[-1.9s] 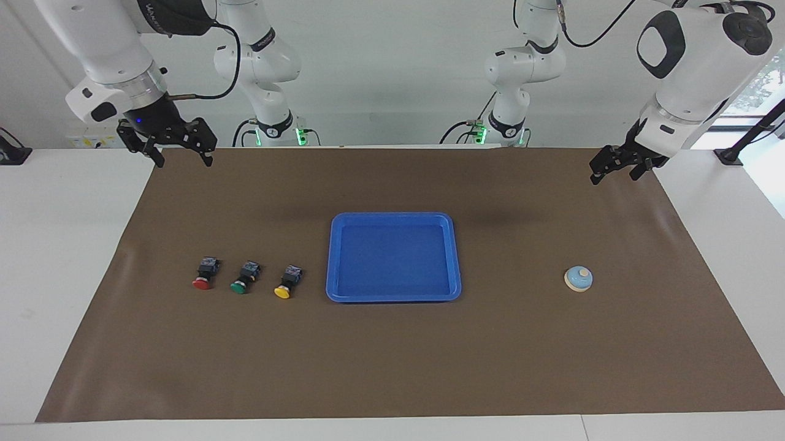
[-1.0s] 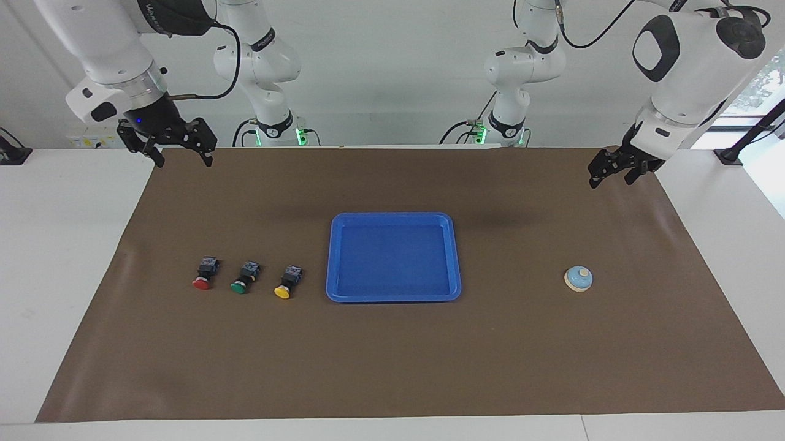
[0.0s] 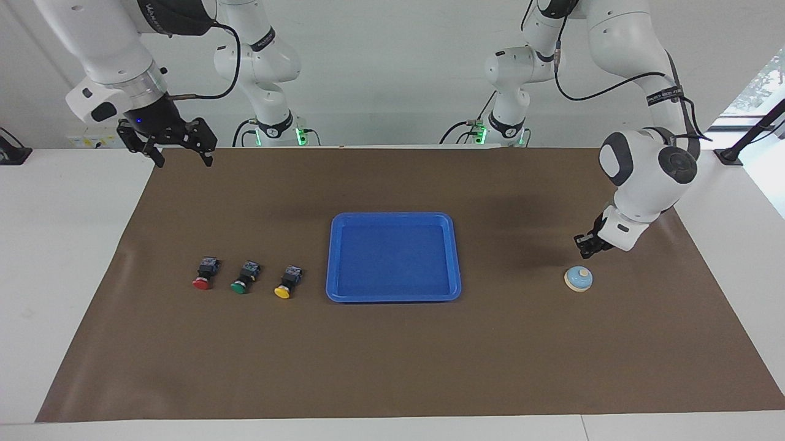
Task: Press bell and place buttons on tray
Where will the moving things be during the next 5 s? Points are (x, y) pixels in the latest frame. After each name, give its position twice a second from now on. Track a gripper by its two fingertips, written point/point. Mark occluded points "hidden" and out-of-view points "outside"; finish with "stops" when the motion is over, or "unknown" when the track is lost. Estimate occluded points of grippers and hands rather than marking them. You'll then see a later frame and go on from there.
robot's left gripper: (587, 255)/(587, 255) (587, 263)/(587, 263) (590, 268)/(590, 268) (590, 272)/(590, 272) (591, 274)/(591, 274) (601, 268)/(601, 268) (604, 228)/(629, 225) (606, 178)/(644, 173) (604, 176)/(642, 172) (600, 174)/(638, 170) (595, 173)/(633, 170)
robot's right gripper: (162, 163)/(207, 162) (163, 163)/(209, 162) (162, 163)/(208, 162) (163, 163)/(208, 162) (163, 163)/(208, 162) (163, 163)/(208, 162) (163, 162)/(208, 162) (184, 171)/(227, 171) (224, 206)/(264, 208) (253, 250)/(289, 253) (271, 270)/(304, 274)

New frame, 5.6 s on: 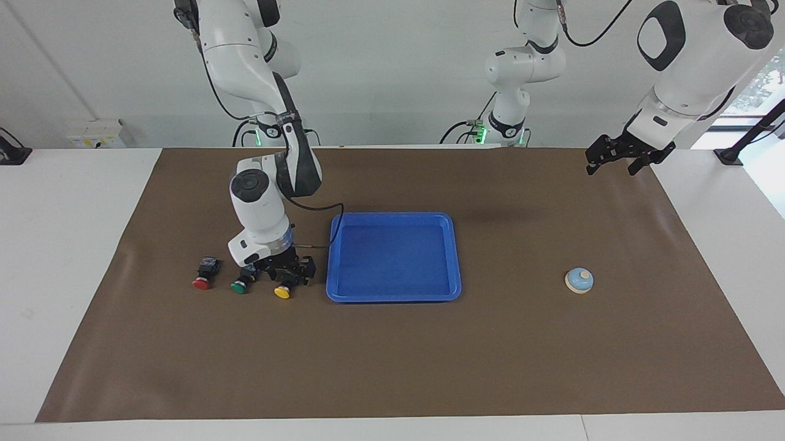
yellow push button: (288, 282) (290, 282) (290, 282) (335, 261) (358, 258) stops
robot's right gripper: (274, 278)/(305, 283) (282, 283)/(298, 286) (283, 282)/(298, 285) (327, 261)/(343, 263) (351, 260)/(366, 262) (351, 259)/(367, 261) (335, 246)/(368, 252) (255, 246)/(290, 255) (226, 260)/(256, 269) (232, 274)/(260, 283) (241, 278)/(255, 282)

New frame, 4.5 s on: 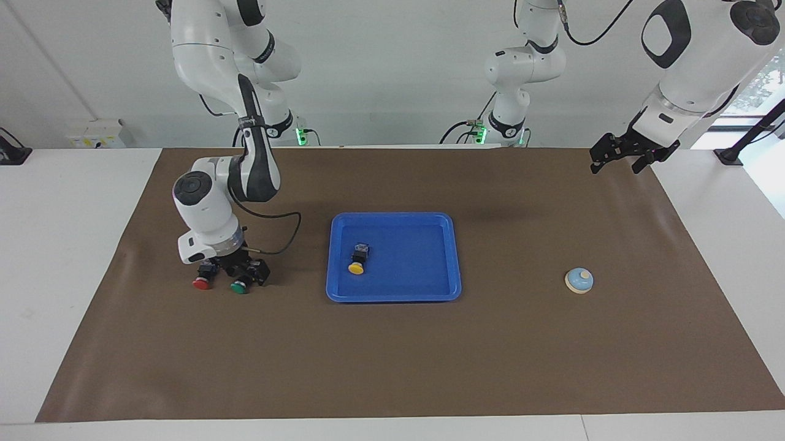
green push button: (245, 277) (244, 277) (255, 274) (293, 266) (355, 249) (390, 251) stops
robot's right gripper: (232, 274)/(260, 283) (241, 278)/(255, 282) (251, 275)/(266, 279) (319, 258)/(335, 260) (376, 246)/(391, 248) (385, 254)/(399, 255) (377, 252)/(402, 255) (318, 239)/(351, 249) (230, 246)/(265, 255) (189, 257)/(223, 262) (190, 264)/(224, 267)

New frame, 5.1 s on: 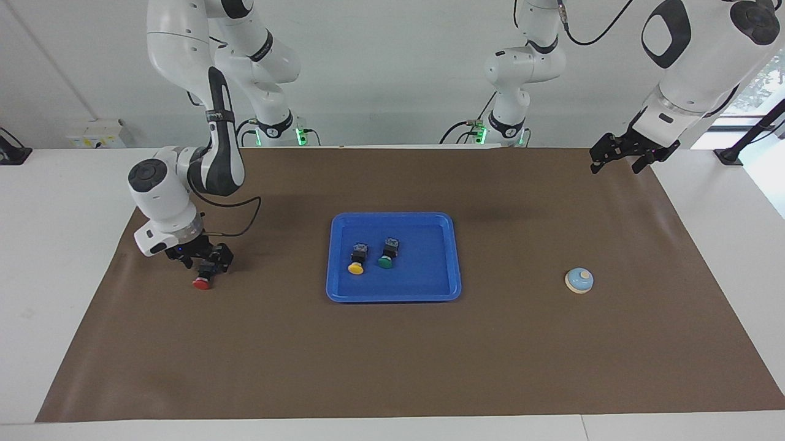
red push button: (206, 273) (206, 273) (209, 271) (240, 268) (340, 251) (387, 247) (414, 252) stops
robot's right gripper: (190, 266)/(223, 270) (199, 270)/(219, 272) (204, 268)/(219, 269) (252, 265)/(268, 265) (343, 244)/(359, 243) (397, 242)/(411, 243) (411, 250)/(425, 250) (408, 249)/(427, 249) (385, 241)/(419, 243) (333, 229)/(369, 235) (260, 218)/(300, 220)

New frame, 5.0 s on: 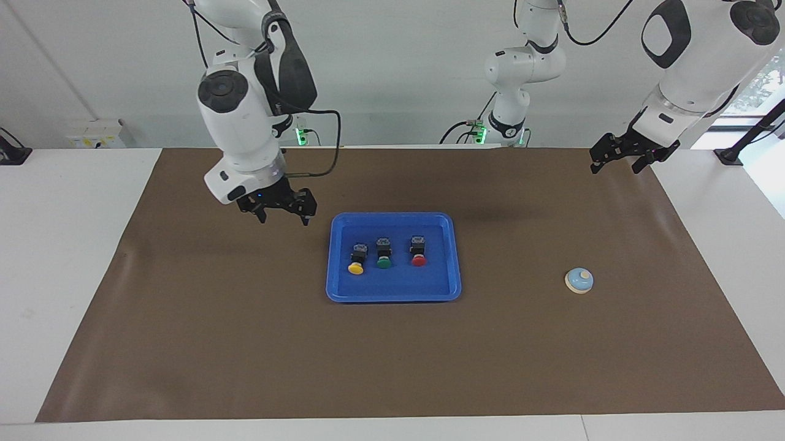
robot's left gripper: (598, 169)/(636, 168) (598, 169)/(636, 168) (598, 169)/(636, 168) (598, 169)/(636, 168) (598, 169)/(636, 168) (598, 169)/(636, 168) (598, 169)/(636, 168) (603, 185)/(630, 184) (602, 244)/(602, 244) (599, 264)/(599, 264) (596, 270)/(597, 270)
robot's right gripper: (264, 219)/(303, 222) (204, 185)/(246, 184) (165, 155)/(209, 156) (161, 154)/(206, 155) stops

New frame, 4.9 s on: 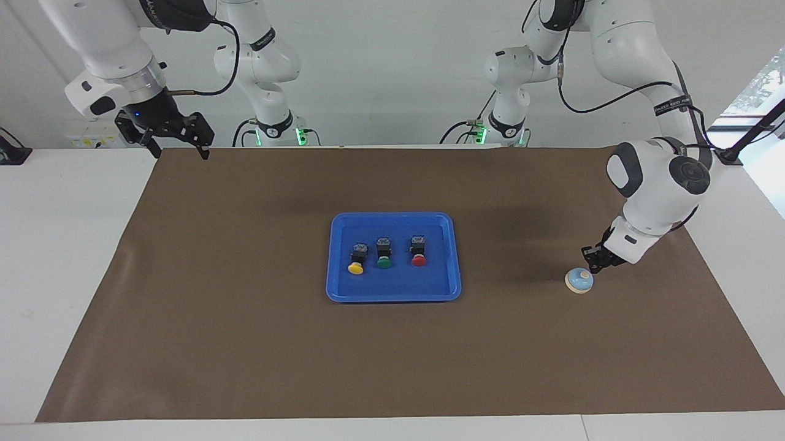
robot's left gripper: (596, 269)/(596, 269) (595, 271)/(595, 271) (592, 274)/(592, 274) (589, 275)/(589, 275) (599, 271)/(599, 271) (614, 231)/(637, 229) (611, 183)/(650, 180) (609, 180)/(648, 176) (603, 176)/(641, 172) stops

